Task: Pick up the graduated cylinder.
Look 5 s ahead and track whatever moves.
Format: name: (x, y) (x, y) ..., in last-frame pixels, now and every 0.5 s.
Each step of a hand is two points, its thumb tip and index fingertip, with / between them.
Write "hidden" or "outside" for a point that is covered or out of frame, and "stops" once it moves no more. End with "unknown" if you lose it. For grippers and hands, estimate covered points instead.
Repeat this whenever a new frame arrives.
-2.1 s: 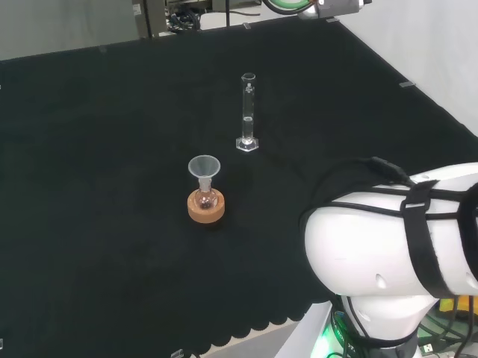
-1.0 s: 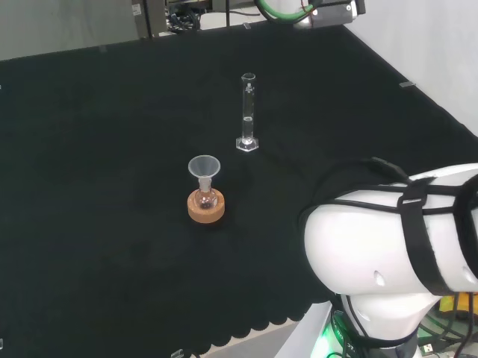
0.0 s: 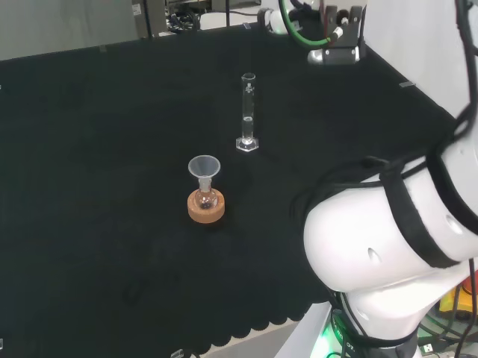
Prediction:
five-fingered robot hand: (260, 16)/(278, 2) (260, 52)/(274, 31) (259, 74)/(270, 47) (257, 87)/(266, 57) (254, 100)/(262, 68) (254, 111)/(259, 78) (249, 116)/(252, 83) (247, 116)/(248, 84) (244, 115)/(245, 86) (241, 114)/(242, 87) (239, 114)/(239, 87)

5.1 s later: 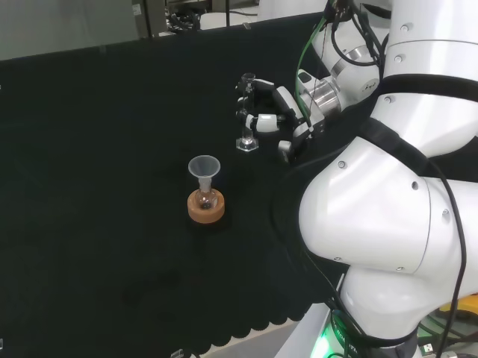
glass graduated cylinder: (248, 113) (248, 113) (248, 113) (248, 113) (248, 113) (248, 113) (250, 111) (253, 109) (250, 103) (249, 99) (255, 94)
five-fingered robot hand: (238, 114)/(238, 87) (240, 117)/(240, 89) (241, 119)/(241, 92) (243, 118)/(243, 93) (243, 116)/(242, 94) (242, 114)/(240, 96) (242, 113)/(241, 98) (242, 109)/(242, 96) (238, 106)/(237, 92) (237, 102)/(235, 88) (244, 99)/(240, 83)

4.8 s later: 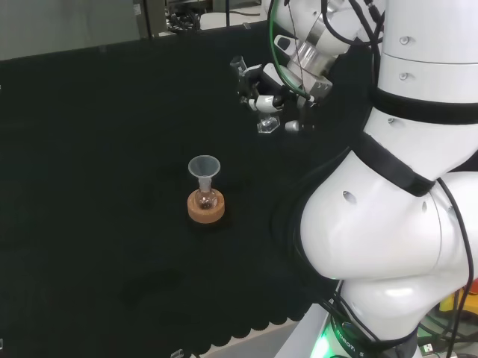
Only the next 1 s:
glass graduated cylinder: (253, 95) (259, 92) (265, 95)
five-fingered robot hand: (242, 100)/(239, 85) (247, 97)/(243, 81) (253, 101)/(248, 83)

